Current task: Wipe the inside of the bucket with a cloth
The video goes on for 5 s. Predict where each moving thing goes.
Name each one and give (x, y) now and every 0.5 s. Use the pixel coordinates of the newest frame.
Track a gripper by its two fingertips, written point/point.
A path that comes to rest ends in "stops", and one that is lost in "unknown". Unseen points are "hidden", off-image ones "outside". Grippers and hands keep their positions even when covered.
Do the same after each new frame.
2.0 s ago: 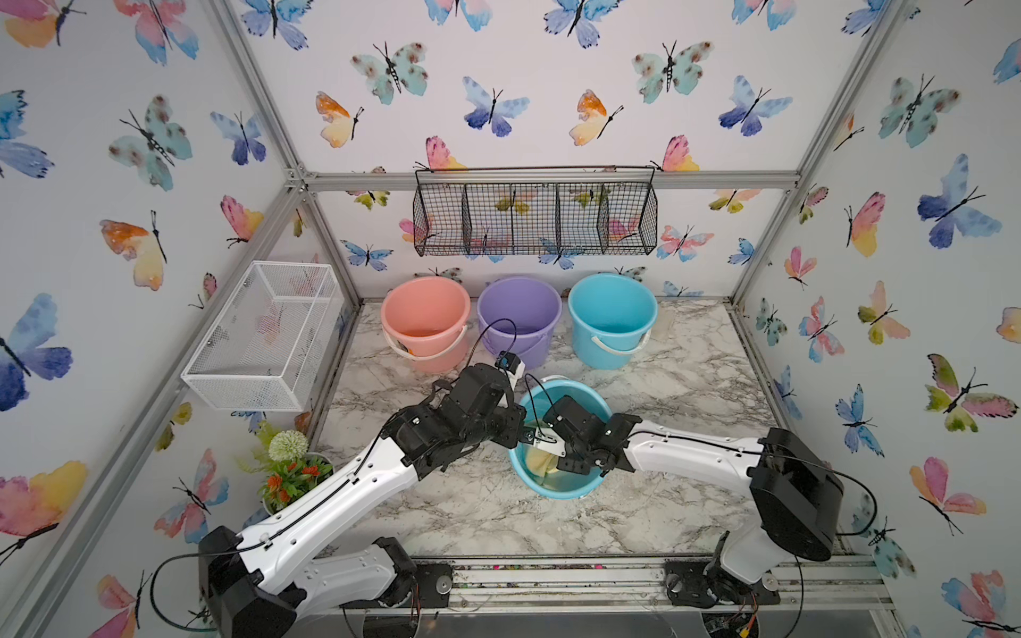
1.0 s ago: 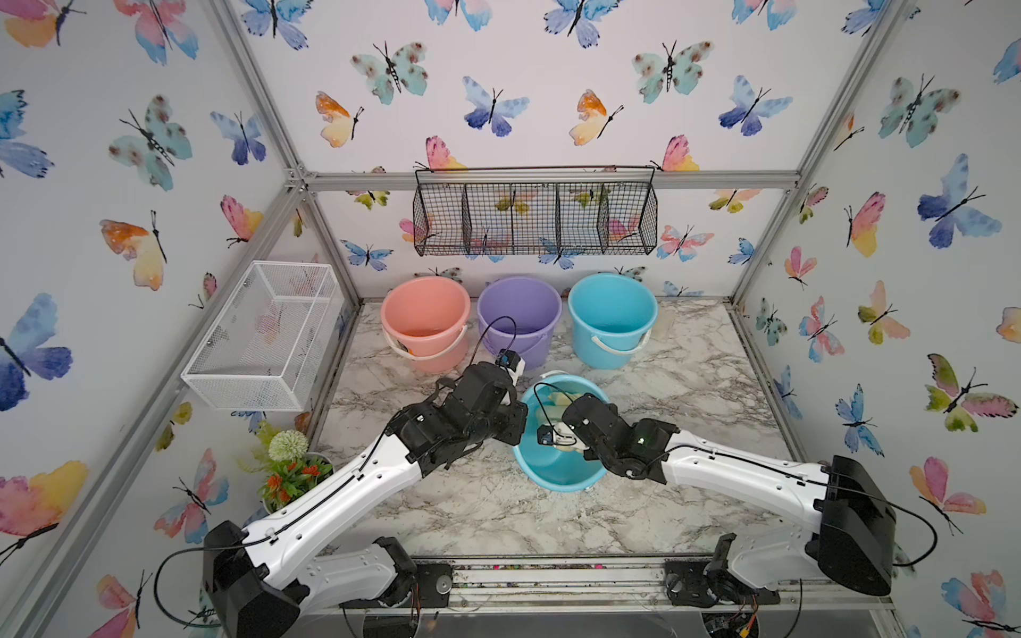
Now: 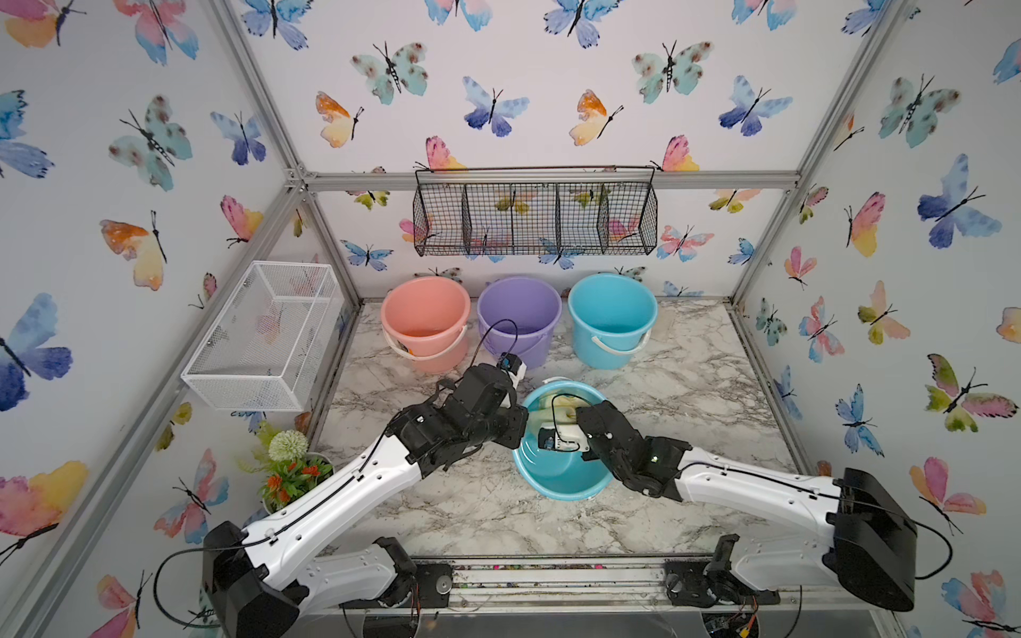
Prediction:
blue bucket: (566, 439) (565, 432) (564, 433) (562, 434) (559, 430) (557, 424) (554, 418) (557, 414) (557, 413) (557, 412) (567, 413)
yellow cloth: (563, 418) (566, 410) (552, 419) (542, 423) (544, 410) (538, 412) (531, 405) (531, 412) hidden hidden (541, 412)
robot's right gripper: (579, 413)/(579, 410) (587, 400)/(587, 398) (569, 403)/(568, 401) (553, 417)/(552, 415) (556, 403)/(556, 400) (541, 398)/(543, 397) (536, 403)/(537, 404) (512, 406)/(513, 408) (510, 422)/(512, 423) (509, 421)/(511, 422) (524, 404)/(526, 405)

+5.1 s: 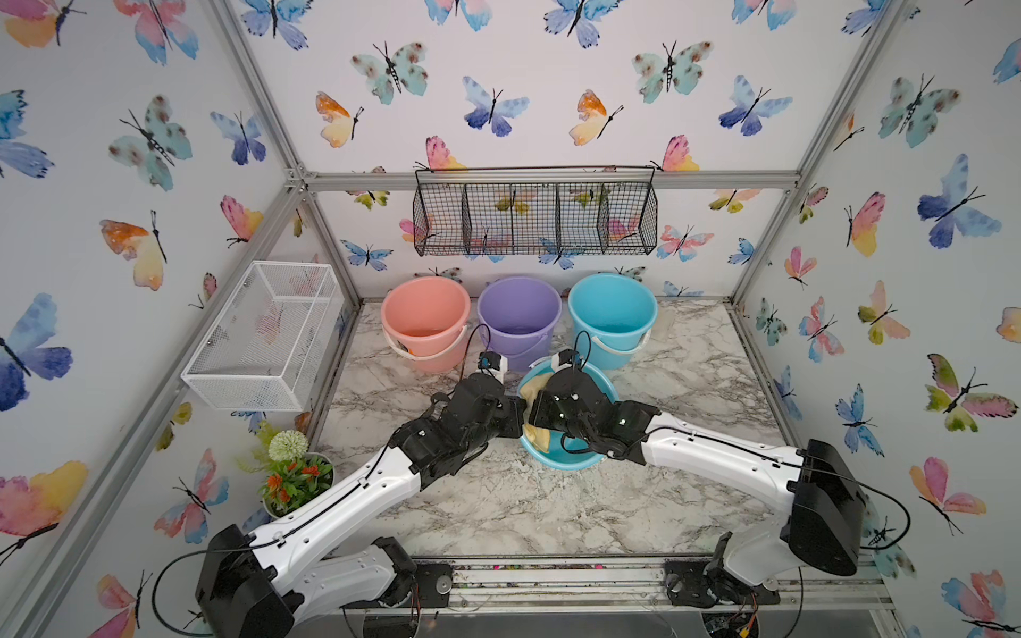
blue bucket: (570, 413) (580, 419) (590, 424) (585, 423) (581, 427) (577, 435) (574, 427) (578, 426) (581, 429) (584, 432) (607, 415)
yellow cloth: (541, 412) (554, 399) (566, 386) (568, 415) (587, 445) (554, 456) (549, 416) (583, 435) (589, 454) (566, 463) (636, 415)
robot's left gripper: (520, 404)/(524, 404) (528, 405)/(532, 405) (544, 408)/(547, 408) (539, 408)/(542, 409) (529, 408)/(532, 408) (527, 413)/(531, 413) (526, 410)/(529, 410) (528, 405)/(531, 405) (530, 410)/(534, 410) (533, 413)/(536, 413) (554, 398)/(557, 398)
robot's right gripper: (528, 402)/(530, 403) (550, 397)/(553, 397) (572, 375)/(575, 374) (584, 391)/(586, 390) (608, 436)/(610, 434) (551, 472)/(552, 471) (538, 417)/(540, 417) (584, 391)/(587, 390) (605, 437)/(607, 435) (569, 470)/(570, 469) (616, 377)/(619, 376)

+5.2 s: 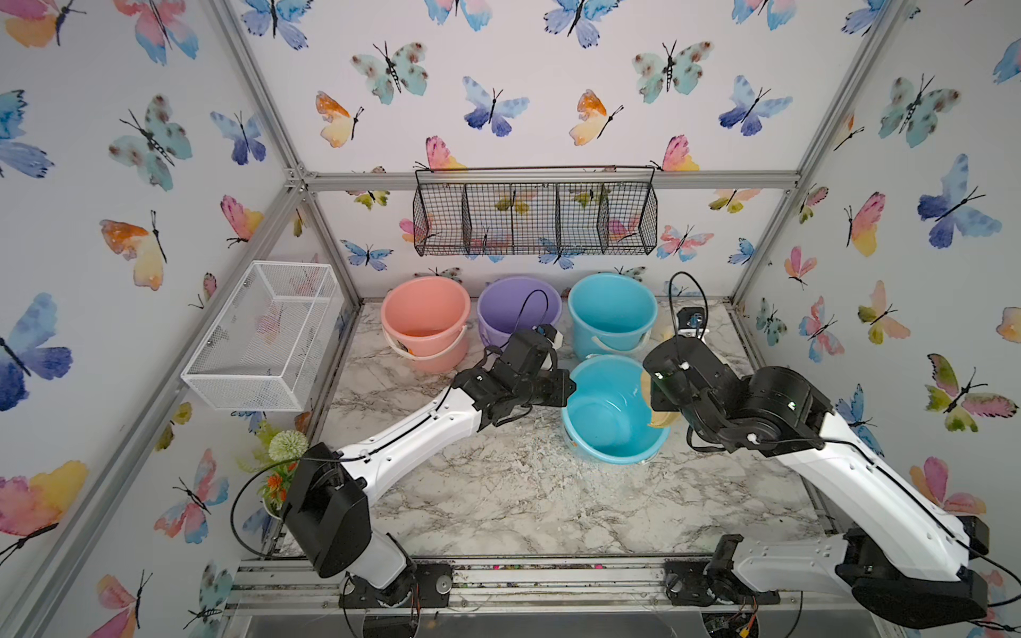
blue bucket: (616, 408) (650, 387) (669, 383) (692, 392) (724, 414) (726, 423) stops
yellow cloth: (664, 396) (675, 406) (672, 421) (673, 421) (673, 421) (671, 416) (659, 423) (646, 432) (634, 440) stops
robot's left gripper: (569, 387)/(572, 387) (617, 348)/(620, 347) (624, 361)/(629, 360) (650, 363)/(659, 361) (677, 381)/(684, 380) (673, 385)/(688, 382) (608, 325)/(627, 321) (554, 326)/(574, 321) (573, 322)/(592, 314) (574, 319)/(584, 314) (579, 316)/(583, 314)
robot's right gripper: (666, 369)/(669, 369) (687, 397)/(690, 397) (677, 406)/(680, 406) (677, 405)/(680, 405) (677, 405)/(680, 405) (676, 403)/(679, 403) (665, 388)/(668, 388) (636, 402)/(638, 402) (634, 424)/(637, 424) stops

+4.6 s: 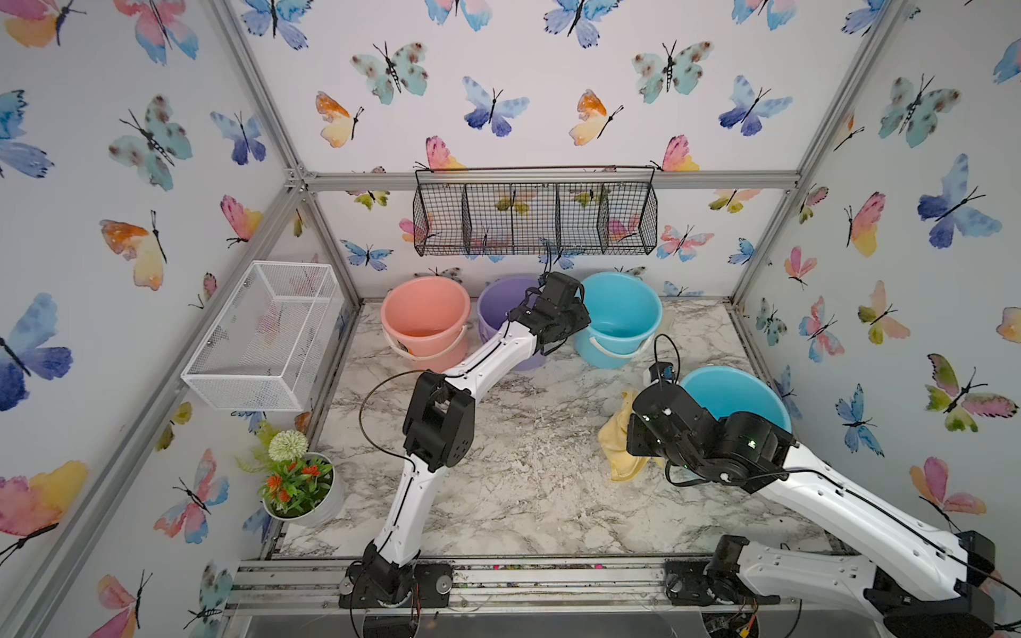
blue bucket with white handle: (616, 319) (620, 324) (615, 288) (567, 333) (557, 401) (565, 443) (567, 448) (565, 440) (567, 433) stops
yellow cloth: (629, 437) (630, 436) (629, 432) (625, 423) (613, 404) (585, 412) (562, 448) (558, 454) (555, 449) (553, 444) (553, 438)
robot's left gripper: (575, 317)/(583, 314) (580, 316)/(583, 314) (566, 283)/(570, 280) (512, 314)/(515, 312) (498, 421)/(501, 419) (518, 429)/(521, 427) (519, 430)/(525, 429) (516, 429)/(520, 428) (525, 411)/(529, 412) stops
robot's right gripper: (631, 424)/(634, 424) (633, 424)/(635, 424) (634, 420)/(636, 421) (629, 412)/(632, 412) (635, 390)/(637, 390) (575, 397)/(577, 396) (560, 436)/(562, 436) (548, 454)/(550, 453) (550, 444)/(551, 443) (547, 433)/(549, 432) (553, 409)/(554, 407)

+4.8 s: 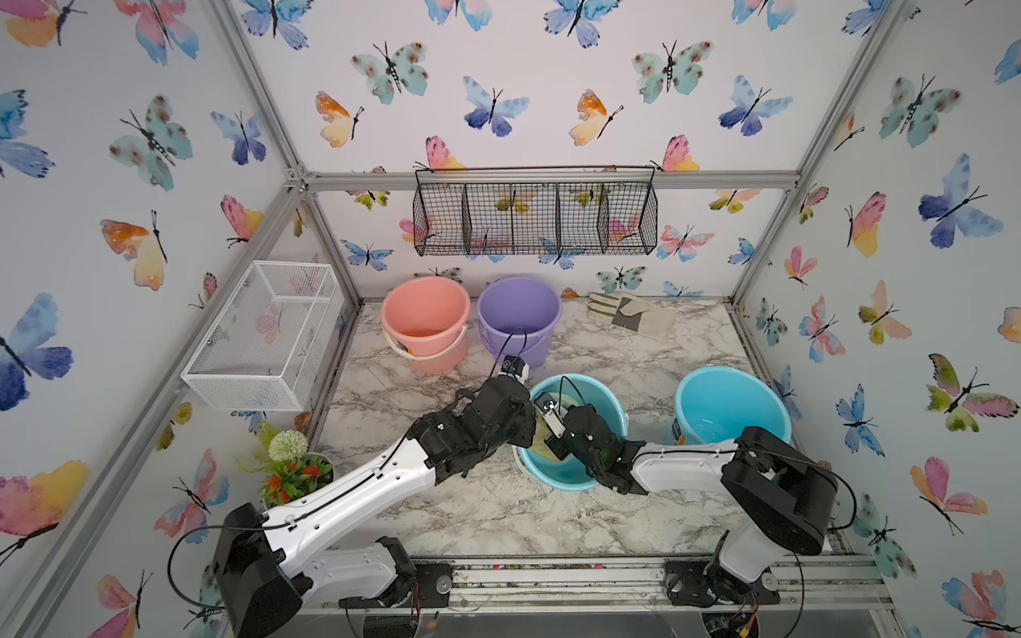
yellow cloth: (552, 437) (555, 438) (550, 451) (546, 449) (538, 427) (548, 424) (550, 453) (542, 455) (535, 442) (533, 427) (544, 428)
robot's left gripper: (526, 412)/(531, 413) (516, 411)/(521, 412) (518, 414)/(523, 415) (516, 413)/(521, 415) (513, 411)/(518, 412) (510, 410)/(515, 411) (515, 414)/(520, 415) (512, 418)/(516, 419) (510, 415)/(514, 416) stops
robot's right gripper: (546, 415)/(547, 413) (562, 413)/(564, 411) (563, 444)/(565, 443) (538, 461)/(539, 460) (528, 418)/(530, 417) (554, 406)/(556, 405) (565, 433)/(567, 431) (544, 468)/(545, 466) (518, 448)/(519, 446) (530, 411)/(532, 410) (553, 409)/(555, 407)

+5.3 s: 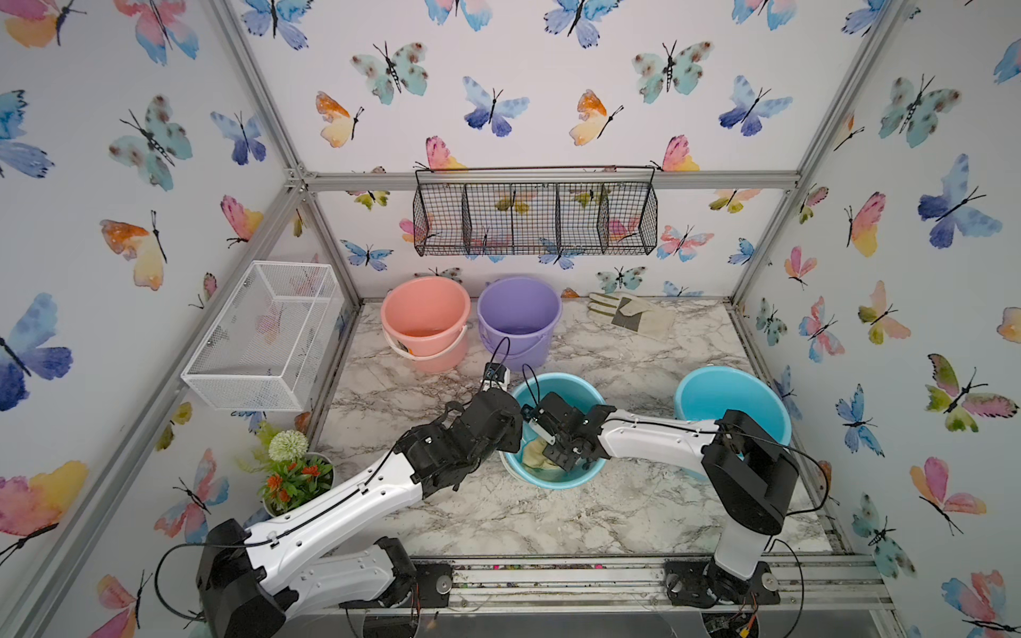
yellow cloth: (546, 455) (538, 451) (539, 433) (538, 425) (537, 429) (535, 433) (538, 424) (553, 403) (561, 401) (558, 415) (555, 424)
robot's right gripper: (558, 443)/(560, 442) (536, 464)/(537, 463) (528, 421)/(530, 420) (535, 399)/(537, 398) (528, 426)/(530, 425) (521, 432)/(522, 431) (534, 418)/(535, 417) (554, 390)/(555, 388) (556, 400)/(556, 398) (557, 424)/(557, 422) (559, 423)/(558, 421)

